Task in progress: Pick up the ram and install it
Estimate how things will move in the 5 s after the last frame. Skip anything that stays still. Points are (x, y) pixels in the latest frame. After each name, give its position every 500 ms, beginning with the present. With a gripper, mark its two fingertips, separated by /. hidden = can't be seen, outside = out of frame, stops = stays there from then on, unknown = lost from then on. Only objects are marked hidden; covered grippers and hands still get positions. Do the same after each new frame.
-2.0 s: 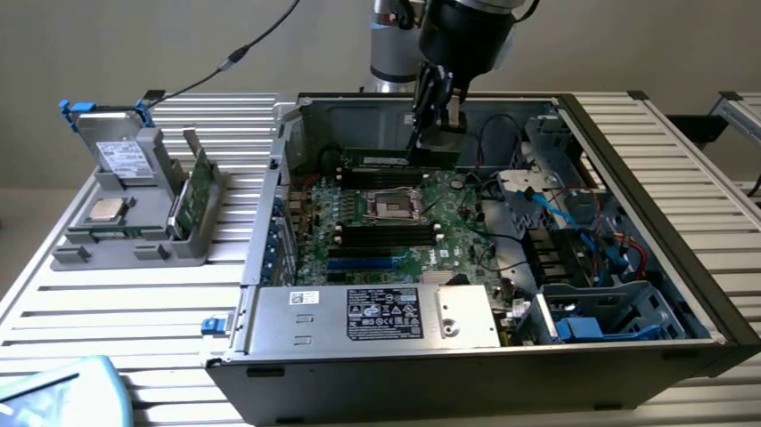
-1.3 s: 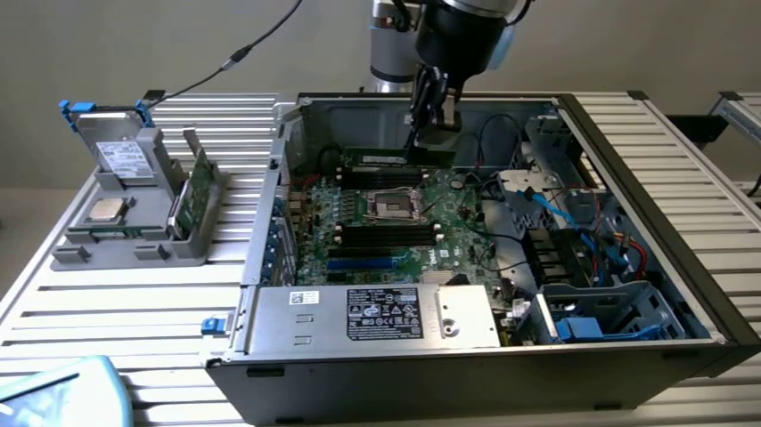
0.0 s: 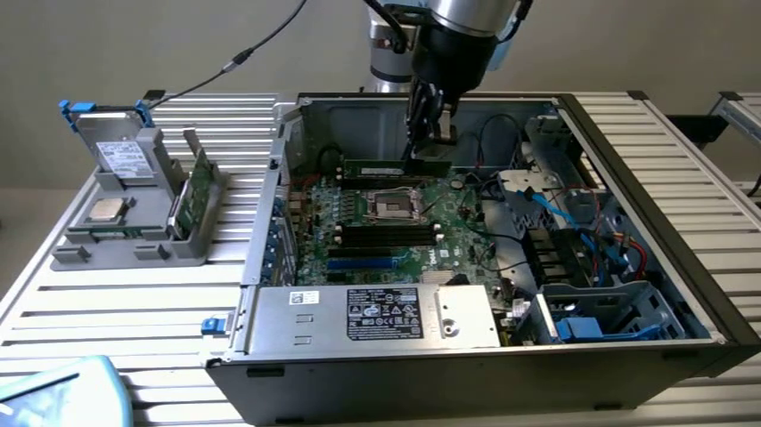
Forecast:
green RAM stick: (396, 170) (393, 174) (392, 178) (392, 181) (392, 188) (391, 193) (391, 198) (391, 204) (391, 209) (391, 214) (391, 218)
gripper: (410, 166)/(411, 167) (407, 170)/(407, 171) (404, 173)/(405, 175) (404, 179)/(404, 180) (403, 184)/(403, 186) (403, 189)/(403, 191) (403, 195)/(403, 196) (403, 200)/(403, 202) (403, 206)/(404, 208) (403, 211)/(404, 213) (403, 215)/(403, 217)

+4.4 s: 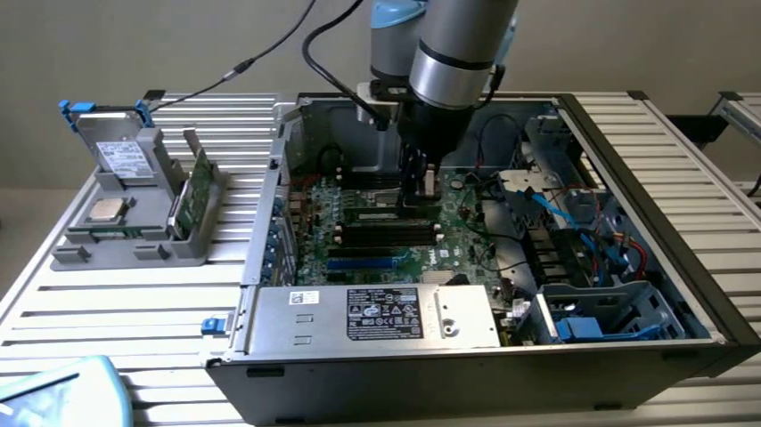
green RAM stick: (391, 213) (391, 217) (391, 220) (391, 224) (391, 225) (391, 226) stops
gripper: (403, 210)/(404, 212) (403, 215)/(403, 216) (402, 219)/(403, 220) (402, 221)/(402, 222) (402, 222)/(402, 223) (402, 222)/(402, 224) stops

